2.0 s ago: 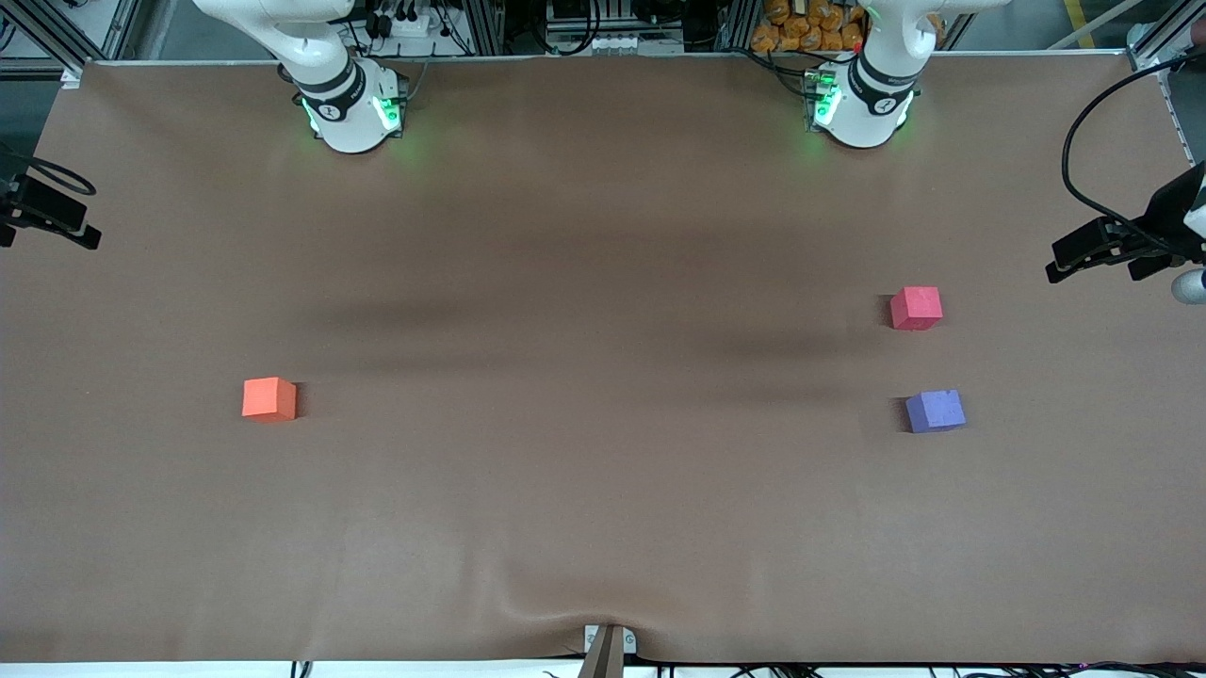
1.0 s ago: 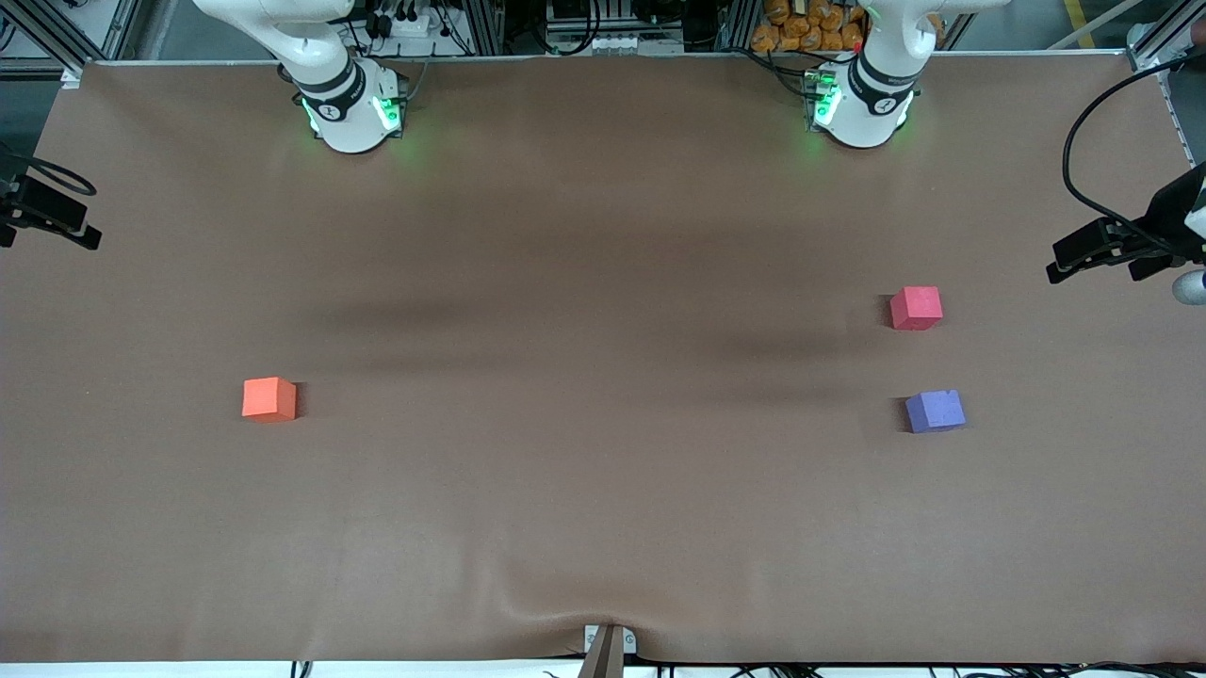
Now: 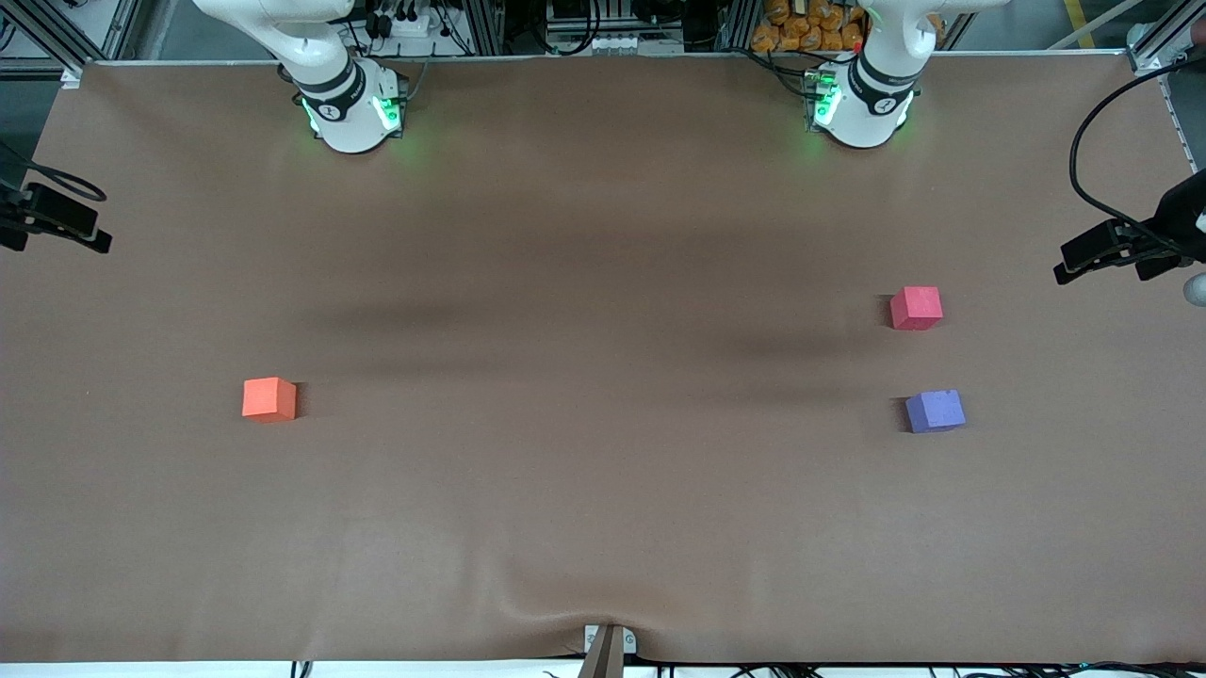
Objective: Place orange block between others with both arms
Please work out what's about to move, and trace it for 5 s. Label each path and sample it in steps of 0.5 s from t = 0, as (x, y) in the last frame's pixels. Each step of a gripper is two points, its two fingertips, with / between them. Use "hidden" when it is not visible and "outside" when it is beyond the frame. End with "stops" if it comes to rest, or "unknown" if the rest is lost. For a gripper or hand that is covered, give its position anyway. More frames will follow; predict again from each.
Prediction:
robot's right gripper: (29, 243)/(106, 245) (72, 262)/(143, 264) (120, 320)/(185, 322) (172, 359)/(230, 361) (195, 362)/(249, 361) (213, 393)/(265, 381) (231, 399)/(278, 391) (236, 402)/(284, 395) (247, 401)/(285, 395) (254, 398)/(281, 393) (258, 419)/(285, 411)

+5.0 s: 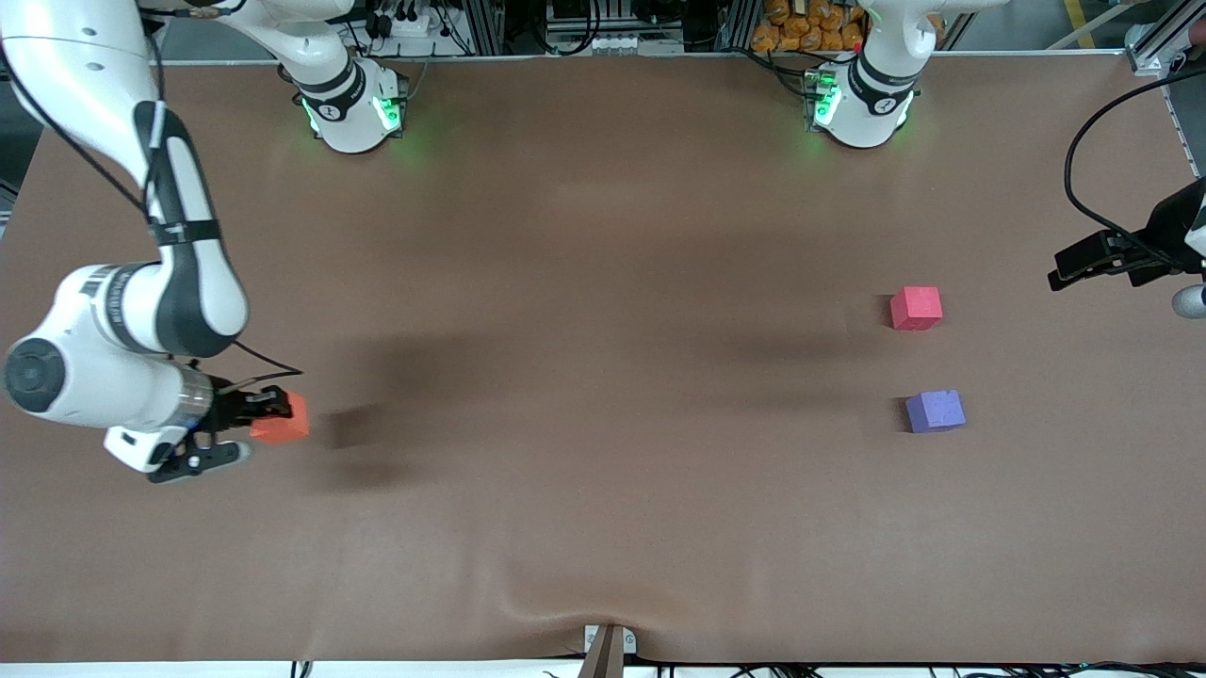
orange block: (281, 418) (377, 416) (465, 399) (548, 384) (602, 378) (609, 374) stops
robot's left gripper: (1055, 284)/(1129, 279) (1055, 284)/(1129, 279) (1055, 284)/(1129, 279) (1052, 287)/(1125, 281) (1049, 288)/(1122, 283) (1048, 289)/(1121, 284) (1048, 289)/(1121, 284) (1045, 289)/(1118, 284) (972, 300)/(1042, 299) (832, 329)/(901, 328) (703, 350)/(767, 349)
robot's right gripper: (260, 419)/(288, 411) (356, 417)/(383, 408) (446, 398)/(473, 394) (534, 378)/(560, 378) (593, 370)/(618, 372) (591, 365)/(630, 369) (572, 374)/(622, 380) (488, 399)/(542, 399) (375, 428)/(431, 423) (245, 425)/(302, 414) (145, 375)/(211, 360)

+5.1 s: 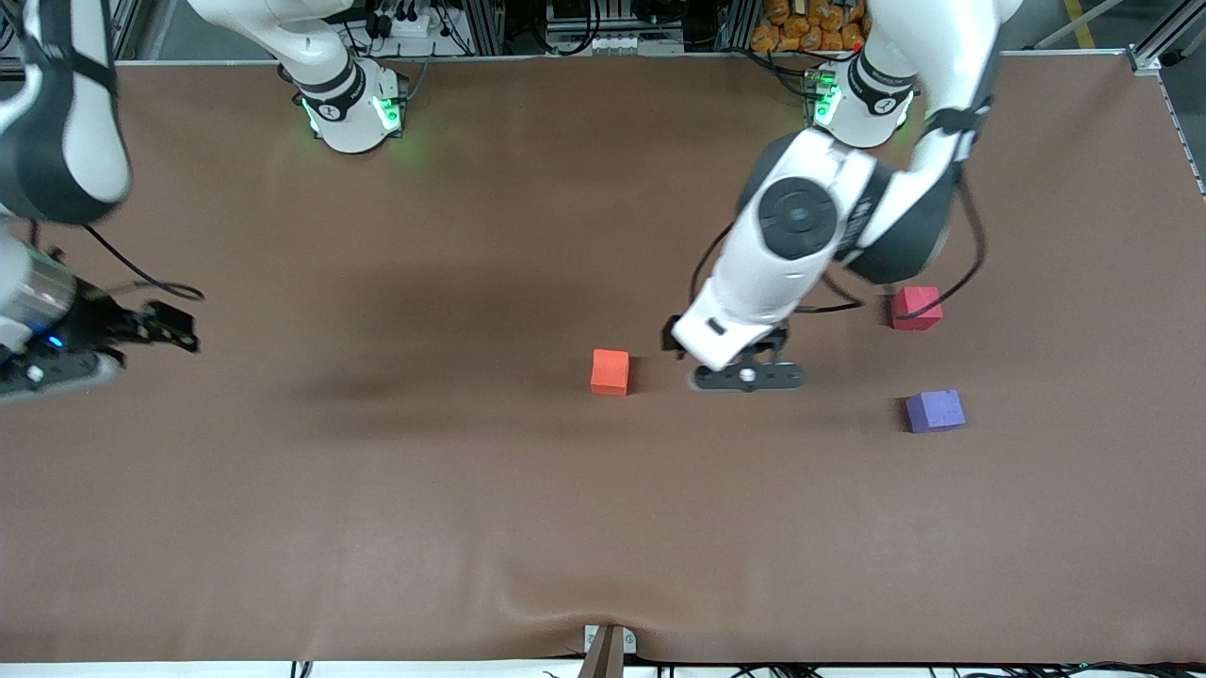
orange block: (610, 371) (610, 371) hidden hidden (610, 371) (616, 372) (633, 376) (715, 397) (823, 390) (872, 375) (920, 359)
robot's left gripper: (683, 354)/(746, 353) (620, 366)/(677, 368) (590, 372)/(643, 371) (585, 377)/(635, 376) (578, 370)/(627, 369) (588, 370)/(619, 371) (614, 376)/(641, 376) (690, 399)/(719, 397) (820, 383)/(850, 380) (931, 343)/(962, 343) (936, 345)/(964, 346)
robot's right gripper: (126, 362)/(194, 347) (61, 299)/(138, 284) (35, 271)/(114, 260) (30, 234)/(111, 230) (22, 227)/(102, 226) (12, 219)/(92, 219) stops

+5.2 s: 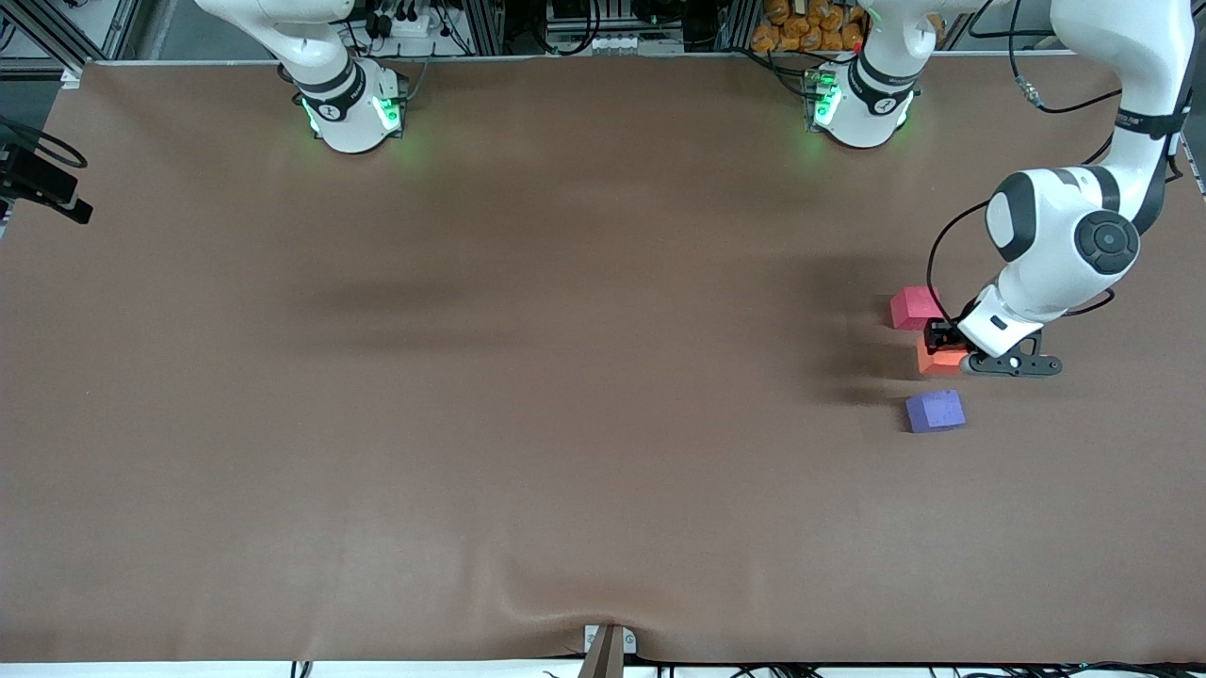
robot's left gripper: (932, 350)/(960, 351) (925, 355)/(953, 356) (914, 361)/(940, 361) (909, 361)/(942, 363) (930, 370)/(983, 372) (994, 383)/(1058, 386) (1026, 377)/(1096, 381) (1051, 325)/(1130, 332) (1080, 249)/(1164, 255) (1073, 239)/(1161, 244) (1065, 244)/(1151, 248)

